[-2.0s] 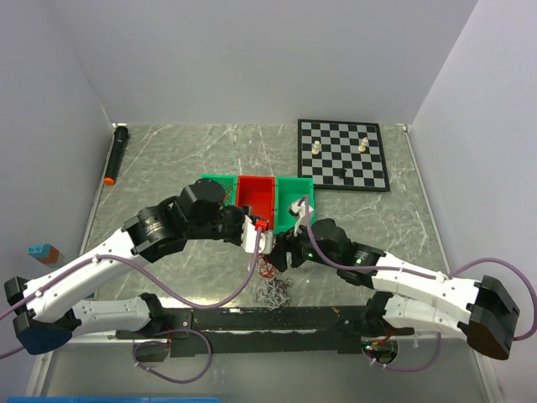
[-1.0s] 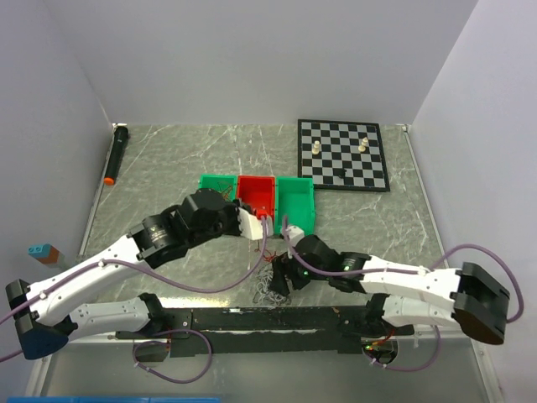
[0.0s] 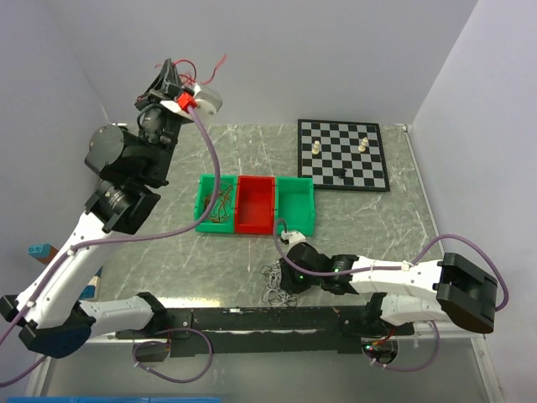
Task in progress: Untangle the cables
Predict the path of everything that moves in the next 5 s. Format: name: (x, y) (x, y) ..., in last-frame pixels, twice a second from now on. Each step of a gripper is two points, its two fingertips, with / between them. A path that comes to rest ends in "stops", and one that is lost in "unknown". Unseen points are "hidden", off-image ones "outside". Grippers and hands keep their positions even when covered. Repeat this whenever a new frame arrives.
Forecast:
red cable: (191, 77) (223, 146) (223, 170) (218, 193) (214, 155) (224, 156) (222, 163) (216, 168) (220, 192) (219, 206) (218, 204)
robot's left gripper: (174, 61)/(174, 61) (204, 123)/(204, 123) (211, 140)/(211, 140) (203, 153)/(203, 153) (202, 120)/(202, 120) (203, 124)/(203, 124) (201, 126)/(201, 126) (198, 125)/(198, 125) (204, 163)/(204, 163) (211, 188)/(211, 188) (195, 174)/(195, 174)
robot's right gripper: (281, 286)/(286, 284) (283, 266)/(287, 264) (283, 261)/(287, 260) (283, 260)/(286, 259) (282, 261)/(285, 261) stops

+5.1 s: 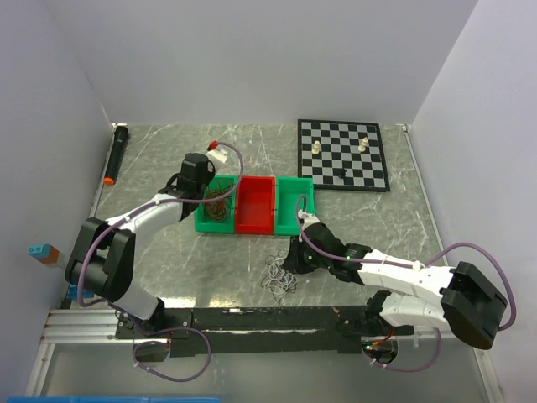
long white cable: (279, 276) (279, 276) (279, 276) (279, 276) (279, 276) (279, 276) (279, 265) (278, 250) (272, 249) (273, 246) (269, 248)
short white cable: (279, 278) (279, 278) (279, 278) (279, 278) (279, 278) (278, 277) (279, 268) (278, 253) (272, 253) (271, 251) (266, 254)
black cable: (281, 280) (281, 280) (281, 280) (281, 280) (281, 280) (281, 279) (281, 271) (280, 258) (273, 259) (273, 256) (269, 257)
robot's left gripper: (195, 175)/(195, 175) (215, 189)/(215, 189) (206, 183)/(222, 197) (232, 179)/(247, 205) (264, 234)/(269, 260) (275, 244)/(279, 266) (275, 253)/(275, 253) (275, 237)/(275, 237) (272, 228)/(272, 228) stops
robot's right gripper: (283, 265)/(286, 265) (283, 266)/(286, 265) (283, 266)/(286, 265) (275, 251)/(277, 250) (289, 257)/(303, 254) (300, 256)/(311, 256) (298, 259)/(307, 258) (293, 256)/(304, 255) (289, 250)/(299, 248) (285, 254)/(294, 252) (279, 257)/(287, 255)

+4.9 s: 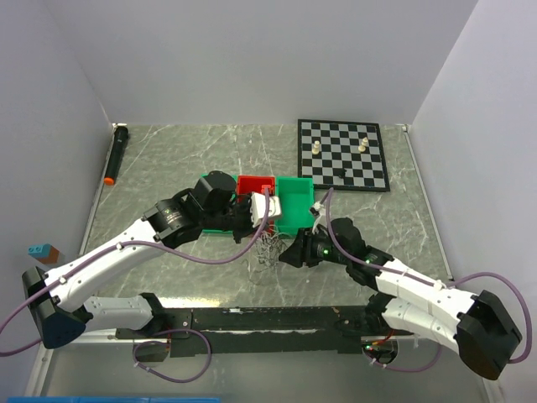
long white cable: (269, 248) (269, 249) (273, 244) (268, 229) (244, 188) (212, 157) (213, 163) (239, 188) (245, 197) (249, 200) (252, 200)
short white cable: (266, 254) (268, 254) (271, 250) (270, 241) (257, 221) (247, 228) (252, 263) (260, 257) stops
black cable: (269, 256) (271, 259) (275, 254) (278, 253) (282, 253) (284, 260) (282, 263) (290, 261) stops
robot's left gripper: (270, 228)/(270, 228) (271, 227)/(271, 227) (271, 225)/(271, 225) (267, 197)/(267, 197) (235, 125)/(235, 125) (142, 33)/(142, 33) (194, 86)/(194, 86) (232, 134)/(232, 134) (243, 154)/(243, 154) (248, 160)/(248, 160) (248, 160)/(248, 160)
robot's right gripper: (279, 257)/(288, 255) (277, 259)/(285, 257) (281, 258)/(281, 258) (291, 261)/(291, 261) (300, 271)/(300, 271) (300, 273)/(300, 273) (294, 250)/(294, 250) (281, 227)/(293, 223) (271, 220)/(283, 212) (261, 216)/(270, 207) (257, 215)/(263, 210)

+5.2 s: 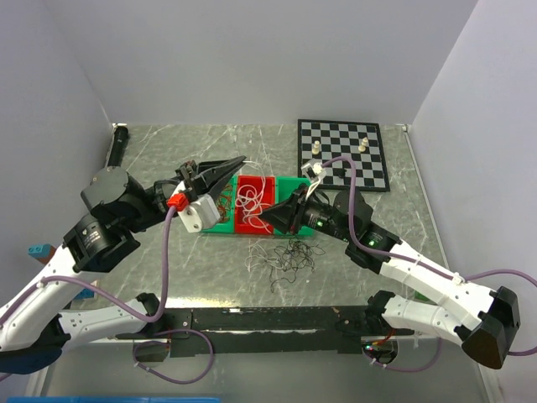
long white cable: (253, 200) (250, 199) (249, 199) (247, 193) (249, 190) (251, 192) (252, 211) stops
robot's left gripper: (248, 160)/(248, 160) (231, 132)/(231, 132) (236, 131)/(236, 131) (246, 149)/(246, 149) (239, 138)/(239, 138) (249, 158)/(249, 158) (252, 185)/(252, 185) (255, 197)/(255, 197) (242, 177)/(258, 199) (256, 225)/(260, 251) (257, 239)/(259, 254)
robot's right gripper: (259, 213)/(261, 211) (270, 224)/(270, 224) (273, 225)/(273, 225) (260, 218)/(269, 214) (270, 223)/(280, 220) (286, 226)/(298, 224) (295, 228)/(307, 227) (296, 231)/(308, 231) (294, 238)/(307, 237) (294, 245)/(311, 245) (294, 245)/(311, 246)

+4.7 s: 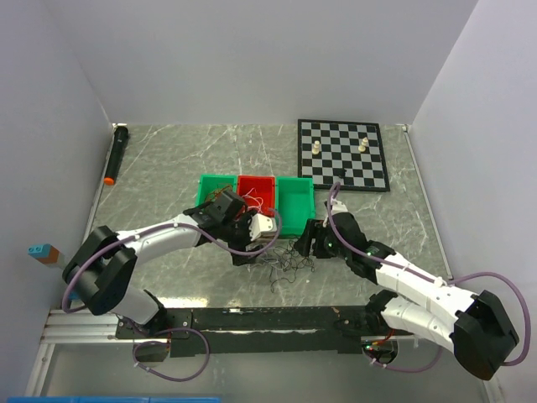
short white cable: (262, 255) (262, 256) (257, 241) (274, 200) (272, 138) (234, 70) (222, 23) (259, 107) (268, 163) (265, 181) (260, 193)
black cable: (290, 261) (290, 261) (287, 258) (287, 260) (286, 262) (284, 267) (277, 271) (280, 267) stops
robot's left gripper: (252, 239)/(255, 262) (260, 242)/(261, 255) (270, 234)/(270, 234) (274, 174)/(274, 174) (257, 115)/(257, 115) (221, 29)/(221, 29) outside (248, 107)/(248, 107) (262, 142)/(262, 142) (261, 160)/(261, 160) (253, 173)/(253, 173)
robot's right gripper: (295, 245)/(312, 246) (293, 245)/(309, 246) (295, 248)/(303, 248) (303, 265)/(303, 265) (302, 282)/(302, 282) (298, 283)/(298, 283) (298, 284)/(298, 284) (303, 273)/(303, 273) stops

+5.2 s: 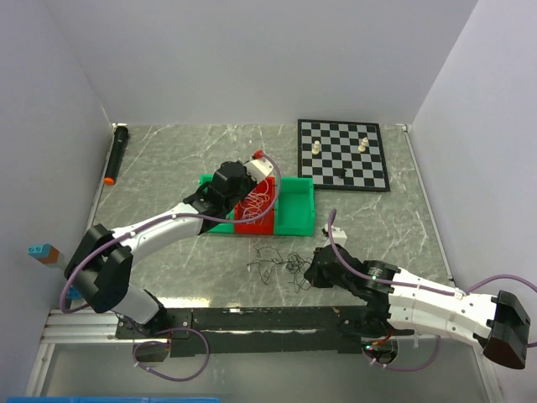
black cable: (282, 266) (282, 266) (284, 267) (284, 267) (284, 267) (285, 269) (286, 270) (287, 268) (290, 259) (294, 250) (294, 243)
robot's left gripper: (247, 175)/(247, 175) (249, 187)/(249, 187) (269, 189)/(269, 189) (251, 191)/(265, 208) (258, 193)/(269, 219) (278, 245)/(274, 270) (290, 256)/(288, 268) (283, 262)/(283, 262) (272, 243)/(272, 243) (260, 221)/(260, 221) (244, 161)/(244, 161)
robot's right gripper: (306, 275)/(306, 275) (306, 274)/(306, 274) (308, 277)/(308, 277) (308, 276)/(308, 276) (308, 276)/(308, 276) (310, 278)/(310, 278) (310, 277)/(310, 277) (312, 276)/(312, 276) (316, 266)/(316, 266) (321, 263)/(321, 263) (316, 265)/(316, 265)

